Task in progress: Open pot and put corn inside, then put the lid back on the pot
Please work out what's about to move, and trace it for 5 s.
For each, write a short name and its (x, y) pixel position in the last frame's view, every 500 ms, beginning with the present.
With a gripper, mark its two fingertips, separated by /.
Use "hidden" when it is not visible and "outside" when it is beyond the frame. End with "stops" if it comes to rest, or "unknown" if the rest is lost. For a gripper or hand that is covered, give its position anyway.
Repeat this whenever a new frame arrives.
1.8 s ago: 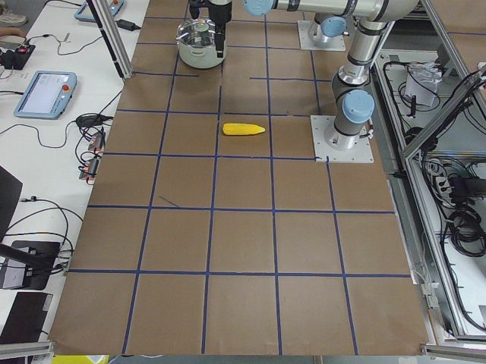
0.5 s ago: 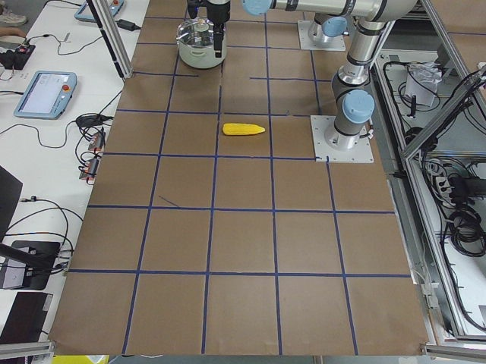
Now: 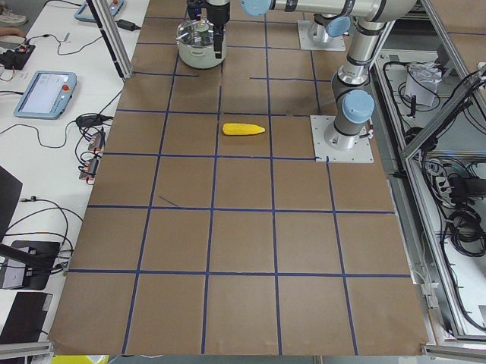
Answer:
yellow corn cob: (243, 130) (243, 130) (243, 130) (243, 130) (243, 130) (243, 130) (243, 130) (243, 130) (243, 130) (243, 130) (232, 101)
glass pot lid: (200, 32) (200, 32) (200, 32) (200, 32) (200, 30) (200, 28) (200, 25) (209, 10) hidden hidden hidden
robot's left gripper: (219, 58)/(220, 43) (219, 59)/(219, 44) (218, 59)/(219, 44) (218, 58)/(219, 43) (218, 59)/(219, 43) (218, 79)/(220, 64) (224, 106)/(225, 90) (227, 122)/(229, 107) (233, 135)/(235, 120) (235, 135)/(236, 125) (228, 118)/(228, 114)
robot's right gripper: (200, 19)/(196, 8) (197, 29)/(194, 19) (200, 32)/(197, 22) (202, 29)/(199, 20) (202, 29)/(200, 21) (202, 29)/(200, 22) (202, 27)/(200, 21) (211, 4)/outside outside outside outside

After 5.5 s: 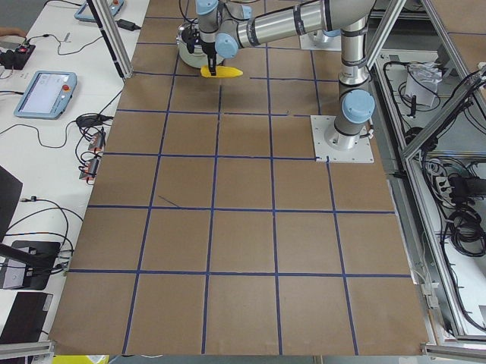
yellow corn cob: (221, 72) (212, 47) (205, 33) (203, 33) (202, 40) stops
robot's left gripper: (214, 80)/(214, 76) (204, 46)/(205, 42) (197, 35)/(198, 31) (194, 32)/(195, 28) (190, 35)/(192, 28) (188, 37)/(191, 23) (192, 49)/(196, 35) (217, 59)/(218, 44) (223, 60)/(224, 45) (218, 63)/(219, 48) (217, 64)/(218, 49)
robot's right gripper: outside outside outside outside outside outside outside outside (204, 10)/(202, 4) (201, 21)/(199, 15) (201, 24)/(199, 19)

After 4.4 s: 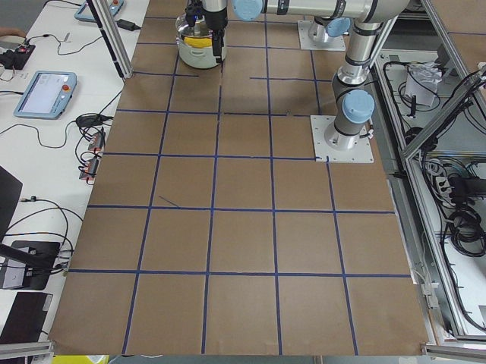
robot's right gripper: (201, 19)/(199, 14) (201, 24)/(199, 18) (202, 25)/(199, 19) (202, 25)/(199, 19) (202, 25)/(200, 20) (202, 26)/(199, 21) (201, 25)/(199, 20) (201, 25)/(197, 17) (202, 8)/outside outside outside

